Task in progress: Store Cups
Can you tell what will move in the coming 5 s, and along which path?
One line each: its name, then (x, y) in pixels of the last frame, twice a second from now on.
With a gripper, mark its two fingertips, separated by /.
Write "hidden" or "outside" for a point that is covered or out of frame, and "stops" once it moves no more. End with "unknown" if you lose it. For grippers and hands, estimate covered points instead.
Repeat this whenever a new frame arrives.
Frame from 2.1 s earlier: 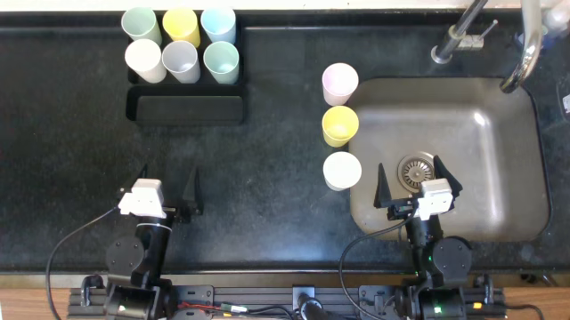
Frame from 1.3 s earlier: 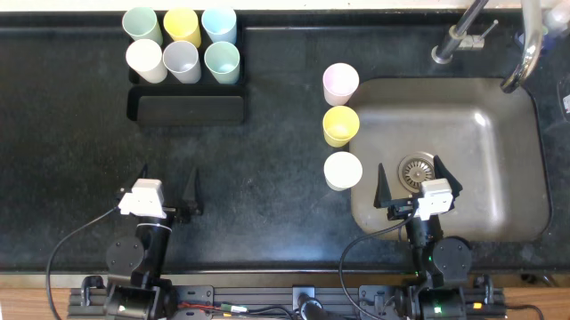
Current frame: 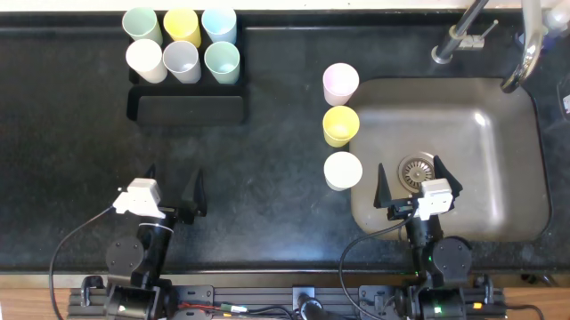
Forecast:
robot's left gripper: (155, 165)/(198, 168) (155, 165)/(198, 168) (155, 165)/(198, 168) (155, 165)/(198, 168) (156, 165)/(198, 168) (153, 160)/(198, 166) (140, 121)/(197, 140) (211, 44)/(262, 66) (276, 57)/(327, 60) (292, 73)/(337, 68) (298, 79)/(340, 74)

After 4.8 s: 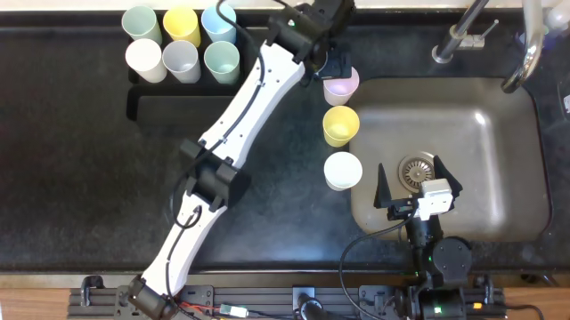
pink cup: (340, 84) (340, 84) (339, 80) (338, 76) (316, 47) (134, 66) (137, 74) (139, 83) (142, 89) (145, 94) (144, 96)
robot's left gripper: (298, 73)/(341, 67) (301, 80)/(340, 75) (312, 75)/(334, 72) (324, 74)/(325, 74) (284, 43)/(284, 43) (112, 77)/(113, 77) (122, 88)/(123, 88) (116, 93)/(117, 93) (122, 94)/(123, 94) (127, 99)/(128, 99) (119, 102)/(135, 93)

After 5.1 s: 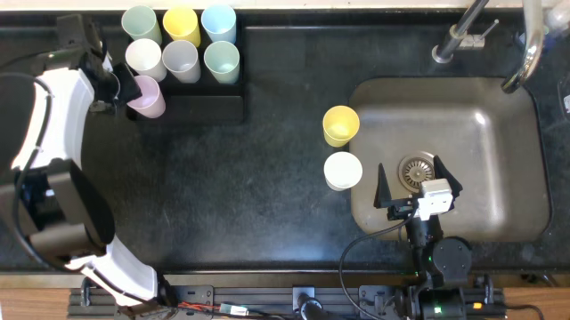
yellow cup: (340, 126) (340, 126) (340, 126) (340, 126) (305, 110) (260, 89) (216, 69) (184, 79) (175, 88) (177, 91) (180, 94)
robot's left gripper: (115, 101)/(134, 90) (122, 60)/(162, 45) (291, 109)/(331, 106) (308, 126)/(341, 123) (314, 129)/(331, 127) (322, 126)/(323, 126) (243, 74)/(244, 73) (169, 97)/(169, 95) (177, 113)/(177, 112) (182, 111)/(182, 110) (185, 114)/(185, 110)

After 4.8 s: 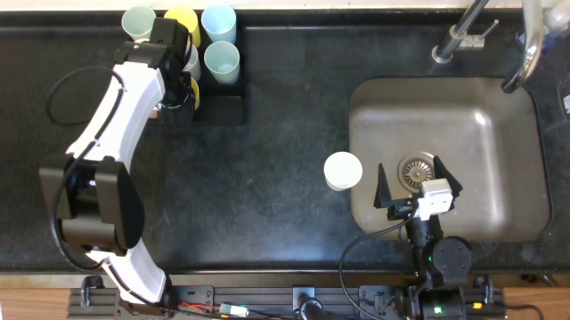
robot's left gripper: (185, 112)/(185, 111) (185, 115)/(184, 109) (183, 116)/(182, 107) (166, 109)/(161, 62) (24, 19)/outside (99, 101)/(159, 108) (115, 122)/(174, 133) (140, 152)/(191, 162) (152, 162)/(198, 170) stops

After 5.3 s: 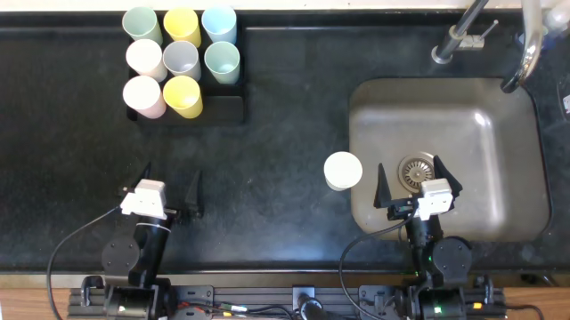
white cup: (342, 171) (342, 171) (342, 171) (342, 171) (342, 171) (342, 171) (344, 169) (338, 161) (297, 121) (258, 95) (231, 92)
robot's right gripper: (385, 165)/(436, 158) (384, 164)/(435, 156) (381, 154)/(433, 142) (361, 177)/(403, 174) (356, 170)/(398, 167) (357, 169)/(383, 164) (359, 168)/(375, 164) (357, 162)/(357, 162) (337, 111)/(337, 111) (260, 90)/(260, 90) (251, 93)/(251, 93)

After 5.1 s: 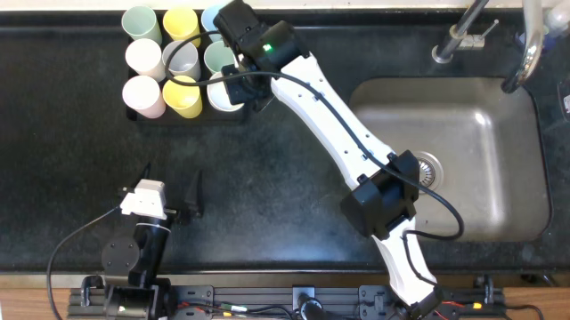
robot's right gripper: (248, 91)/(248, 91) (244, 91)/(244, 91) (245, 98)/(246, 98) (246, 97)/(246, 97) (243, 98)/(250, 96) (235, 67)/(258, 58) (376, 47)/(448, 23) (411, 156)/(476, 149) (392, 163)/(447, 157) (384, 164)/(435, 158) (383, 165)/(434, 159)

